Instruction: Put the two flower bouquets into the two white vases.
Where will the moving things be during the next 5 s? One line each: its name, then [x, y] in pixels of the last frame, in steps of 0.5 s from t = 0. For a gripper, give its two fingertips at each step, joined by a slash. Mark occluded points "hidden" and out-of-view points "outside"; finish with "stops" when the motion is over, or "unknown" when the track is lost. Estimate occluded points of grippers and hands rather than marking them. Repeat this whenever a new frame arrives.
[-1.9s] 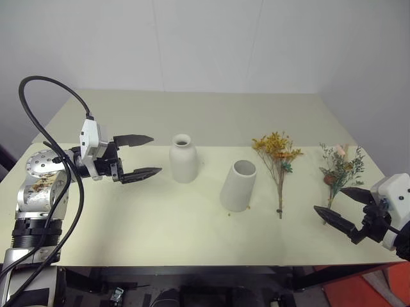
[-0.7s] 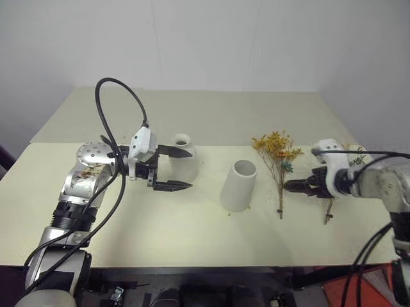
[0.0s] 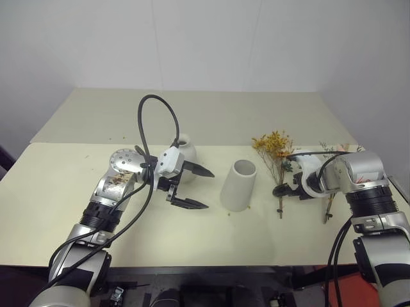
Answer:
yellow flower bouquet: [278, 164] [270, 163] [261, 157] [293, 77] [266, 45] [213, 40] [195, 44] [174, 35] [165, 47] [159, 61] [158, 80]
green bouquet with pine cone: [339, 175] [334, 172] [334, 172] [334, 172] [334, 172] [334, 172] [334, 172] [334, 172] [330, 170] stops
left gripper: [215, 177]/[209, 207] [213, 178]/[207, 209] [211, 178]/[205, 209] [207, 173]/[202, 204] [180, 160]/[182, 189] [148, 149]/[157, 176] [143, 149]/[153, 175] [144, 149]/[154, 175] stops
right gripper: [273, 193]/[279, 189] [274, 192]/[281, 188] [275, 187]/[278, 183] [288, 137]/[293, 130] [252, 109]/[258, 103] [201, 97]/[206, 97] [185, 100]/[190, 100] [168, 88]/[173, 89] [165, 102]/[170, 102] [158, 106]/[169, 104] [158, 116]/[175, 111]

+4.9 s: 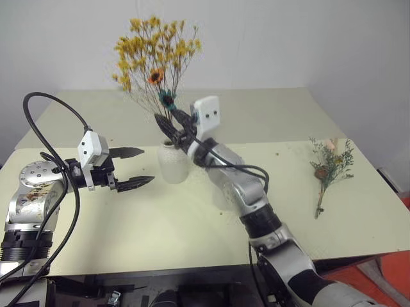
yellow flower bouquet: [158, 74] [156, 95] [155, 111] [161, 109] [168, 111] [173, 111] [175, 111] [175, 111] [175, 111] [175, 111] [171, 110]
green bouquet with pine cone: [329, 169] [329, 169] [329, 169] [334, 171] [334, 171] [334, 171] [334, 171] [334, 171] [334, 171] [329, 171] [327, 157]
left gripper: [144, 152]/[155, 177] [145, 152]/[155, 177] [151, 154]/[160, 180] [181, 165]/[184, 194] [203, 174]/[203, 206] [210, 168]/[210, 202] [216, 157]/[214, 193] [231, 163]/[224, 199] [233, 167]/[225, 203] [232, 168]/[224, 204] [223, 161]/[217, 197]
right gripper: [154, 114]/[171, 109] [169, 121]/[184, 116] [193, 122]/[208, 118] [262, 113]/[279, 109] [300, 155]/[309, 151] [322, 183]/[326, 180] [318, 188]/[323, 185] [319, 196]/[326, 192] [319, 201]/[326, 196] [321, 202]/[327, 197] [326, 192]/[330, 188]

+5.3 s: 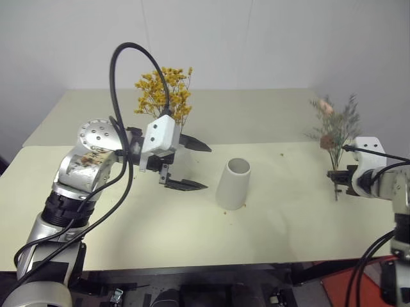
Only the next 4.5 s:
yellow flower bouquet: [166, 109] [169, 111] [169, 111] [168, 111] [168, 111] [168, 111] [169, 112] [174, 113] stops
green bouquet with pine cone: [335, 136] [379, 74] [320, 59] [282, 67] [263, 87] [237, 137] [239, 136] [243, 136] stops
left gripper: [211, 151]/[208, 187] [187, 130]/[185, 171] [164, 132]/[165, 169] [152, 145]/[153, 180] [156, 142]/[157, 177] [160, 137]/[161, 173] [154, 145]/[155, 179] [131, 161]/[133, 193] [129, 163]/[131, 195] [127, 162]/[131, 194]
right gripper: [327, 175]/[332, 173] [334, 132]/[340, 132] [271, 128]/[276, 129] [242, 139]/[247, 139] [236, 146]/[244, 144] [239, 158]/[255, 149] [270, 173]/[286, 162] [348, 188]/[363, 173] [346, 203]/[364, 178] [347, 209]/[365, 182]

